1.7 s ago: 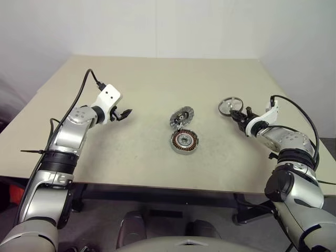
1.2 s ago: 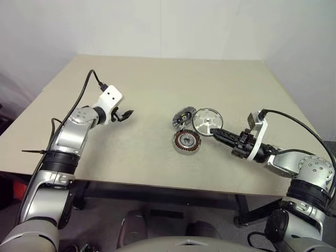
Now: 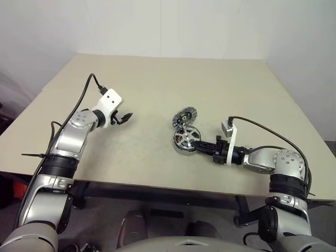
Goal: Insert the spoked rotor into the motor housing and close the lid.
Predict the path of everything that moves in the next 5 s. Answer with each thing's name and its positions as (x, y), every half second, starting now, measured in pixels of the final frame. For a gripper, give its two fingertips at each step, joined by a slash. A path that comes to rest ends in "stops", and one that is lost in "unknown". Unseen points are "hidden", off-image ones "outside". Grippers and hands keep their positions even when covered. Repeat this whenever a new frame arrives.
right gripper: (191, 143)/(194, 146) (198, 140)/(200, 143) (204, 138)/(206, 139) (200, 138)/(202, 139) (199, 143)/(200, 142) (203, 136)/(204, 134) (192, 130)/(193, 129) (187, 137)/(189, 135) (192, 132)/(190, 126) (200, 145)/(194, 134) (200, 144)/(193, 135)

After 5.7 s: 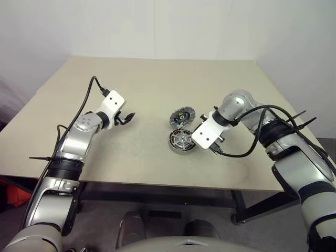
silver spoked rotor: (182, 140) (183, 139) (183, 138) (181, 136) (177, 131) (173, 127) (164, 131) (167, 131) (167, 132) (166, 132) hidden
round motor housing: (182, 142) (182, 141) (182, 140) (180, 137) (175, 133) (171, 129) (164, 133) (167, 133) stops
gray motor lid: (182, 117) (187, 118) (192, 118) (194, 121) (195, 129) (195, 136) (187, 129) (190, 126) (183, 128) (175, 130) (167, 132)
left gripper: (135, 112)/(119, 104) (134, 112)/(118, 104) (133, 112)/(117, 104) (133, 113)/(117, 104) (133, 114)/(117, 106) (132, 117)/(116, 108) (128, 117)/(111, 109) (135, 117)/(118, 108) (131, 114)/(114, 106) (127, 112)/(110, 103) (123, 110)/(107, 101)
right gripper: (198, 143)/(191, 134) (193, 143)/(188, 137) (194, 143)/(188, 136) (189, 142)/(185, 135) (179, 138)/(179, 133) (169, 134)/(172, 130) (162, 138)/(163, 134) (167, 89)/(170, 88) (164, 104)/(167, 103) (161, 120)/(164, 118) (158, 132)/(160, 130)

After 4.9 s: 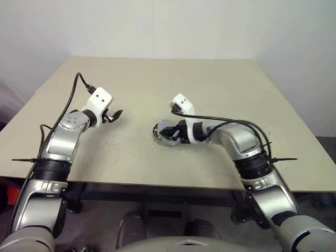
left gripper: (123, 110)/(107, 101) (127, 110)/(111, 101) (132, 110)/(116, 101) (135, 109)/(119, 101) (133, 109)/(117, 100) (132, 109)/(116, 100) (132, 108)/(116, 99) (132, 108)/(116, 99) (131, 108)/(116, 100) (142, 116)/(133, 111) (153, 124)/(150, 123)
right gripper: (159, 132)/(162, 130) (157, 132)/(162, 126) (156, 133)/(165, 121) (154, 136)/(165, 120) (154, 134)/(164, 121) (152, 129)/(162, 119) (152, 129)/(162, 118) (153, 128)/(163, 118) (155, 129)/(165, 119) stops

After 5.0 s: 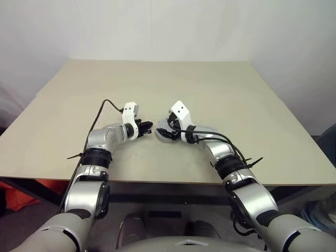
round motor housing: (167, 131) (167, 131) (167, 131) (168, 133) (168, 134) (167, 134) (167, 135) (167, 135) (169, 135) (171, 136) (172, 137)
left gripper: (153, 124)/(150, 123) (157, 125)/(154, 124) (161, 124)/(158, 124) (161, 125)/(159, 125) (164, 125)/(161, 125) (169, 124)/(165, 124) (166, 125)/(163, 125) (162, 127)/(158, 127) (159, 129)/(155, 129) (161, 130)/(158, 130) (164, 130)/(160, 131)
right gripper: (156, 129)/(167, 119) (156, 129)/(167, 119) (156, 129)/(167, 119) (156, 130)/(168, 119) (156, 130)/(168, 119) (156, 131)/(168, 118) (155, 131)/(167, 119) (155, 132)/(166, 119) (156, 132)/(168, 119) (157, 133)/(168, 118) (170, 120)/(176, 114)

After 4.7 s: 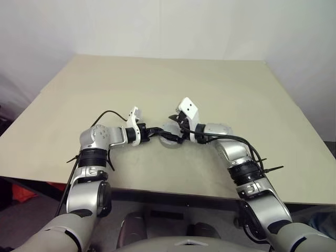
round motor housing: (172, 137) (172, 137) (172, 137) (171, 137) (170, 134) (170, 132) (166, 125) (162, 114) (158, 103) (159, 105) (159, 108)
gray motor lid: (172, 133) (172, 133) (172, 133) (171, 133) (170, 131) (170, 129) (166, 122) (161, 111) (156, 100) (158, 102) (159, 105)
left gripper: (163, 130)/(160, 131) (164, 131)/(161, 131) (164, 132)/(161, 132) (162, 132)/(159, 132) (158, 133)/(155, 133) (157, 133)/(154, 134) (156, 127)/(153, 130) (154, 117)/(153, 124) (153, 107)/(152, 118) (160, 112)/(158, 123) (164, 121)/(162, 130)
right gripper: (158, 133)/(168, 117) (177, 112)/(182, 113) (183, 127)/(191, 135) (171, 131)/(182, 140) (162, 126)/(173, 137) (164, 127)/(172, 136) (161, 120)/(170, 129) (158, 108)/(166, 119) (154, 97)/(162, 109) (155, 99)/(163, 111) (155, 103)/(164, 114)

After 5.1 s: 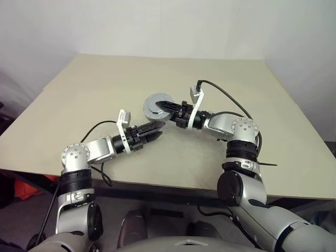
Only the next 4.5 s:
round motor housing: (159, 108) (160, 108) (160, 108) (160, 108) (160, 111) (136, 114) (100, 118) (93, 122) stops
gray motor lid: (159, 106) (160, 105) (160, 105) (160, 106) (160, 109) (136, 112) (100, 115) (93, 119) stops
left gripper: (165, 123)/(163, 132) (160, 111)/(158, 120) (158, 104)/(156, 113) (157, 100)/(154, 110) (155, 103)/(153, 112) (131, 106)/(131, 116) (94, 110)/(97, 120) (82, 110)/(86, 122) (49, 112)/(54, 120) (148, 99)/(132, 93)
right gripper: (155, 103)/(164, 114) (156, 103)/(165, 115) (156, 103)/(165, 115) (156, 103)/(165, 115) (154, 103)/(165, 117) (156, 102)/(167, 116) (161, 101)/(170, 112) (160, 107)/(169, 117) (158, 110)/(167, 118) (181, 123)/(192, 111)

